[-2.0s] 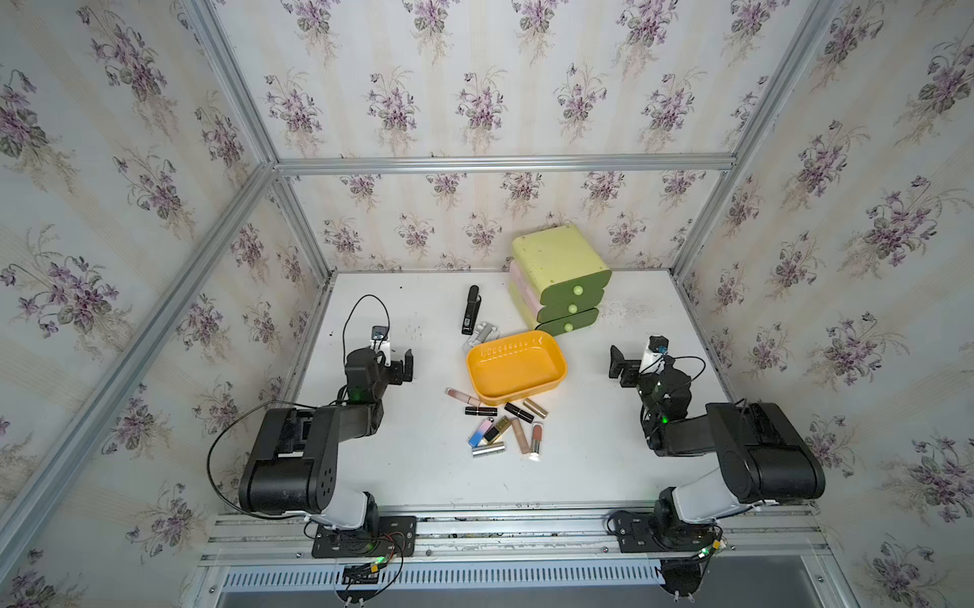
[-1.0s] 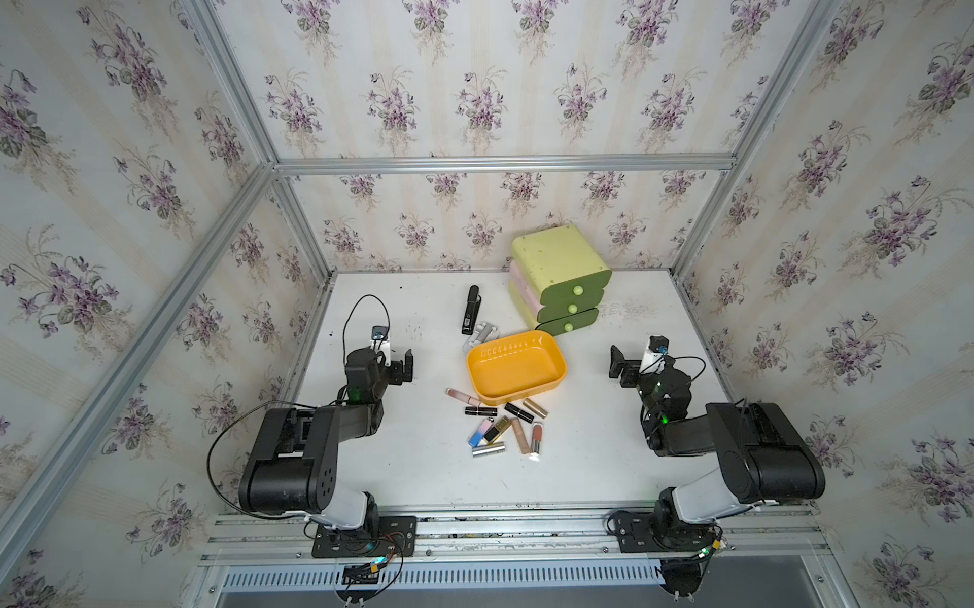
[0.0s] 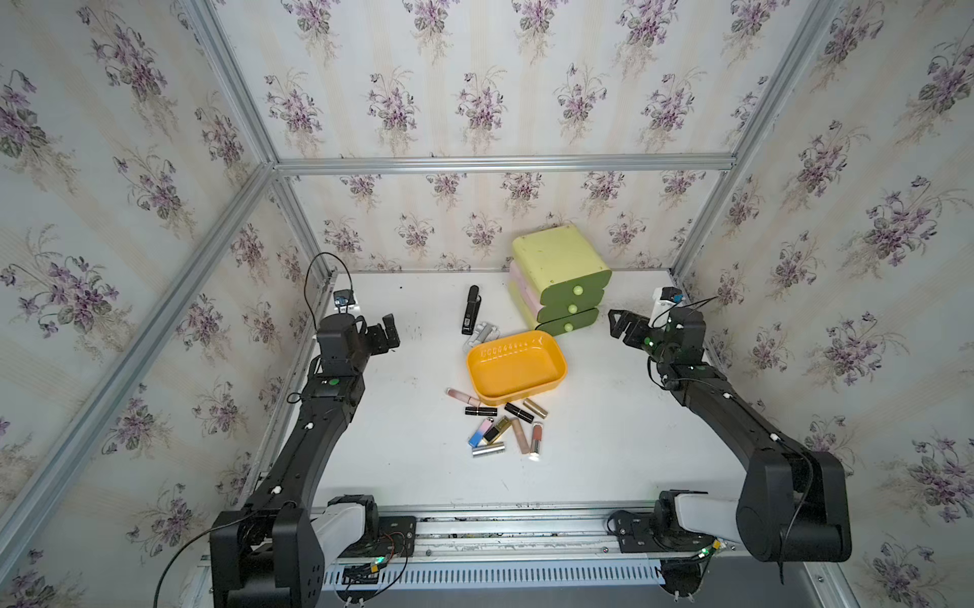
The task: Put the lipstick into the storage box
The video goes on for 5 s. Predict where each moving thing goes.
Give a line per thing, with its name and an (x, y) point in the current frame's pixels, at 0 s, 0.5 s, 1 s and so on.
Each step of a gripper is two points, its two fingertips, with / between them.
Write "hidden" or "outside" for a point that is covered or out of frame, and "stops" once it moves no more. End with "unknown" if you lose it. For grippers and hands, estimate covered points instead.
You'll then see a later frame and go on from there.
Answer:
robot's left gripper: (352, 324)/(392, 317) (410, 353)/(445, 349) (445, 388)/(478, 383) (460, 383)/(493, 378) (475, 369)/(507, 364) (472, 359)/(504, 357) (453, 357)/(486, 357) (442, 390)/(476, 390) (437, 401)/(471, 401) stops
robot's right gripper: (610, 312)/(641, 322) (563, 341)/(591, 346) (551, 358)/(581, 362) (547, 360)/(576, 365) (544, 360)/(573, 366) (535, 368)/(563, 375) (555, 372)/(586, 373) (537, 432)/(565, 428) (532, 437)/(556, 434) (534, 440)/(550, 438) (539, 439)/(548, 438)

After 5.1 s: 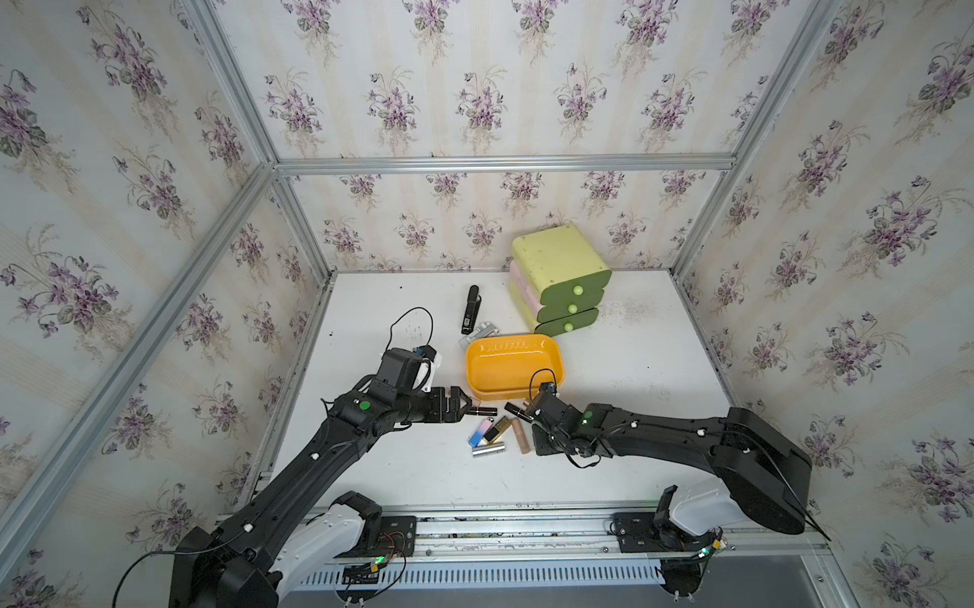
robot's left gripper: (437, 404)/(471, 403) (438, 398)/(472, 396) (432, 394)/(464, 387) (430, 395)/(462, 387) (430, 397)/(461, 389) (431, 395)/(462, 387) (431, 390)/(462, 383) (433, 387)/(463, 382) (457, 411)/(487, 412) stops
robot's right gripper: (539, 438)/(548, 437) (525, 402)/(535, 401) (495, 375)/(503, 375) (480, 374)/(487, 375) (479, 377)/(486, 378) (475, 375)/(486, 377) (471, 367)/(491, 371) (486, 352)/(510, 353) (533, 412)/(559, 409) stops

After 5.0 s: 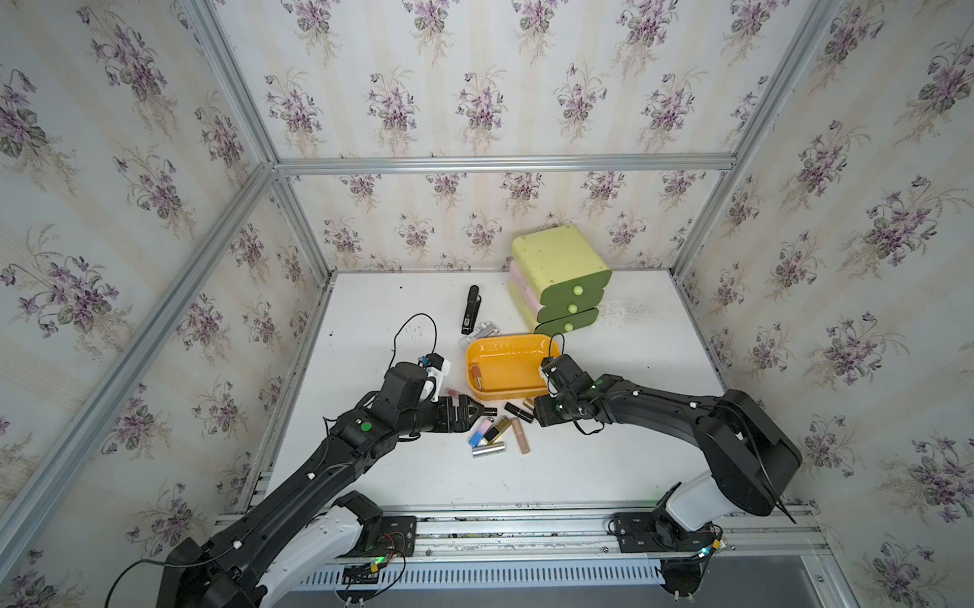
gold lipstick: (536, 407) (533, 407) hidden hidden hidden (519, 381) (498, 375) (493, 373) (489, 373) stops
robot's left gripper: (452, 410)/(483, 409) (450, 410)/(482, 410) (447, 413)/(479, 413) (447, 414)/(479, 413) (449, 410)/(481, 410) (436, 401)/(468, 397) (432, 400)/(462, 393) (433, 404)/(463, 397) (432, 404)/(462, 397) (430, 405)/(460, 399) (443, 413)/(471, 410)
robot's right gripper: (535, 414)/(555, 409) (531, 411)/(548, 406) (527, 406)/(541, 403) (542, 411)/(550, 409) (542, 393)/(550, 391) (505, 371)/(512, 370) (488, 371)/(495, 371) (486, 370)/(492, 370) (483, 368)/(490, 368) (480, 358)/(495, 359) (522, 368)/(542, 367)

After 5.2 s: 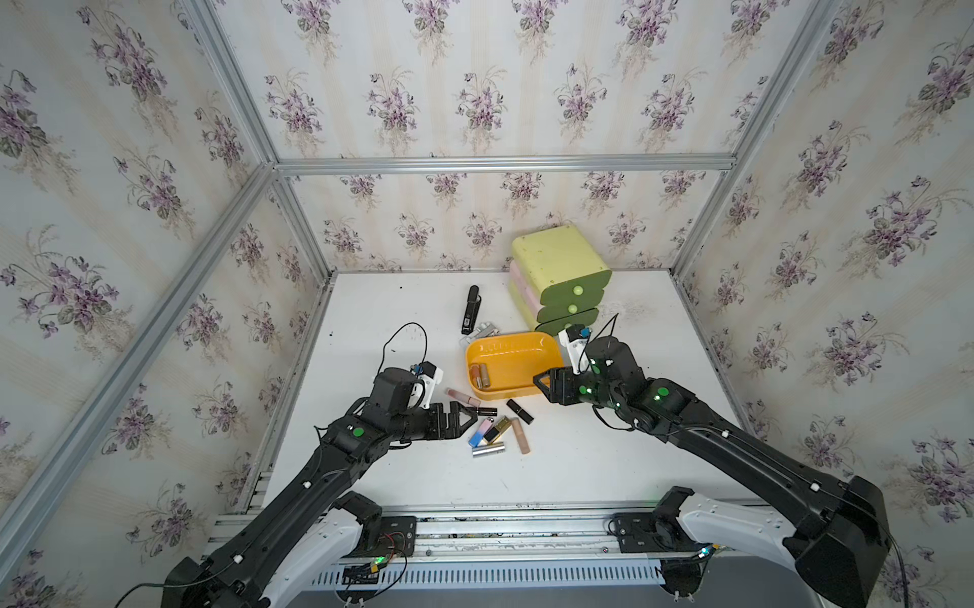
tan lip gloss tube: (521, 436) (521, 436) hidden hidden hidden hidden hidden hidden (525, 392) (515, 380) (506, 371)
silver lipstick: (489, 450) (489, 450) (489, 450) (489, 450) (489, 450) (489, 450) (489, 453) (490, 461) stops
robot's left gripper: (446, 420)/(476, 417) (437, 428)/(469, 421) (437, 428)/(469, 423) (435, 431)/(467, 427) (434, 432)/(466, 429) (434, 432)/(467, 430) (434, 432)/(467, 430) (438, 431)/(469, 427) (441, 428)/(472, 423) (459, 446)/(491, 459) (449, 447)/(484, 462)
robot's right gripper: (534, 380)/(554, 377) (527, 425)/(546, 418) (513, 439)/(530, 432) (509, 444)/(525, 436) (511, 442)/(526, 435) (517, 445)/(530, 439) (516, 442)/(524, 439) (524, 436)/(532, 432) (522, 409)/(530, 407) (514, 389)/(521, 388) (504, 378)/(511, 377)

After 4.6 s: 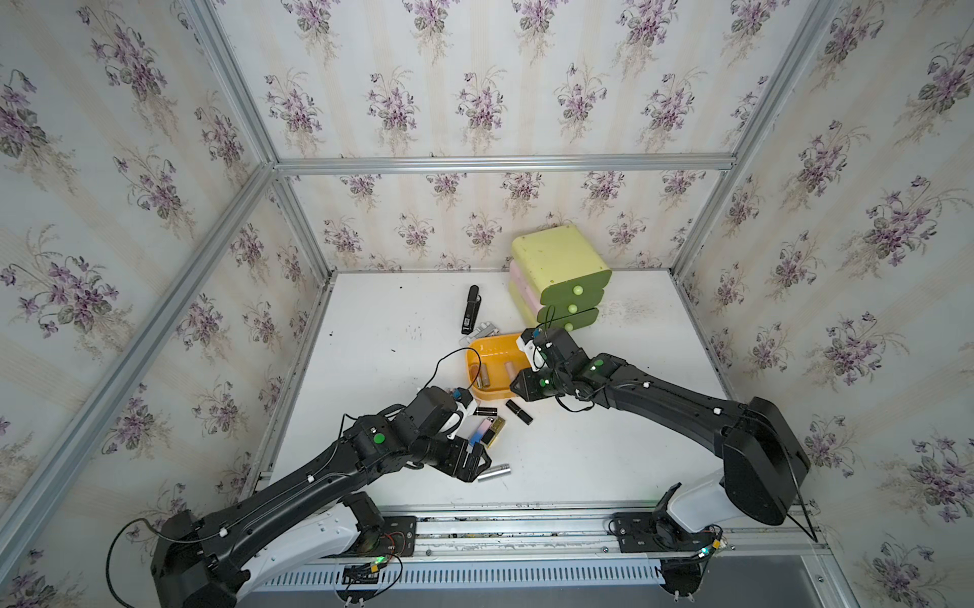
tan lip gloss tube: (513, 377) (504, 370) (501, 368) (499, 369) (496, 369) stops
silver lipstick: (493, 473) (492, 464) (490, 458) (489, 454) (489, 451) (489, 451) (489, 451) (489, 451) (489, 451) hidden hidden
robot's left gripper: (455, 448)/(489, 463) (448, 447)/(484, 462) (446, 444)/(482, 459) (447, 442)/(483, 457) (451, 438)/(486, 452) (452, 436)/(487, 448) (460, 431)/(494, 450) (471, 456)/(493, 478) stops
robot's right gripper: (512, 387)/(519, 385) (502, 377)/(508, 376) (500, 375)/(506, 374) (497, 376)/(503, 375) (496, 374)/(503, 373) (491, 372)/(505, 371) (499, 351)/(515, 349) (530, 372)/(548, 370) (539, 383)/(558, 381) stops

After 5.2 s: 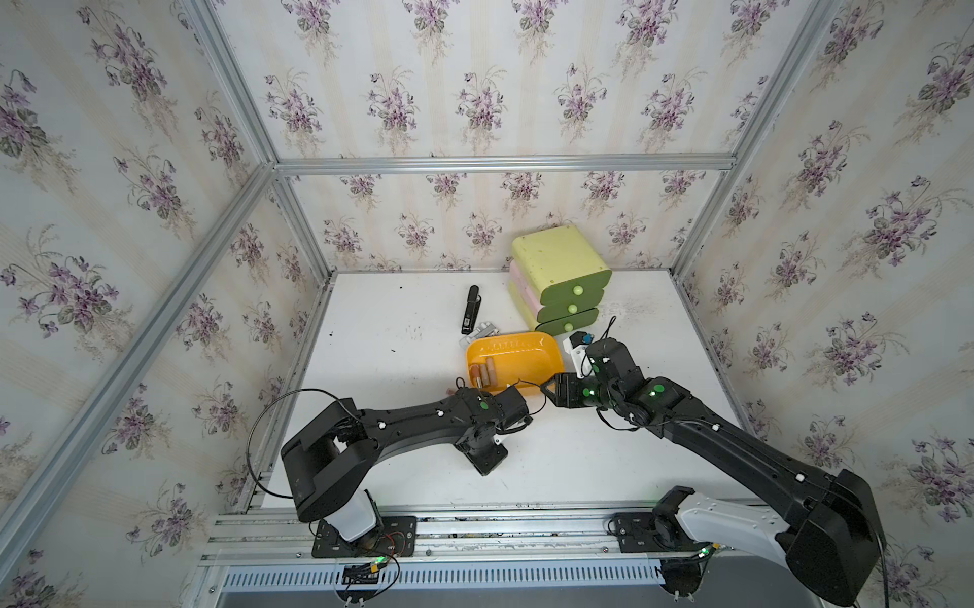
silver lipstick: hidden hidden hidden hidden (492, 421) (498, 377) (514, 364) (516, 360) (516, 351) (516, 341) (513, 337)
robot's left gripper: (477, 456)/(489, 470) (473, 452)/(490, 472) (479, 452)/(493, 468) (483, 459)/(488, 465) (483, 440)/(489, 445) (499, 392)/(504, 394) (517, 382)/(521, 384) (518, 382)/(522, 384) (516, 382)/(524, 386) (487, 365)/(511, 377) (428, 379)/(465, 381)
robot's right gripper: (542, 387)/(561, 387) (541, 386)/(561, 385) (542, 387)/(561, 386) (543, 388)/(563, 387) (550, 374)/(568, 374) (546, 351)/(552, 351) (525, 364)/(526, 358) (510, 372)/(512, 367) (511, 368)/(512, 366) (514, 346)/(517, 344) (505, 340)/(512, 340)

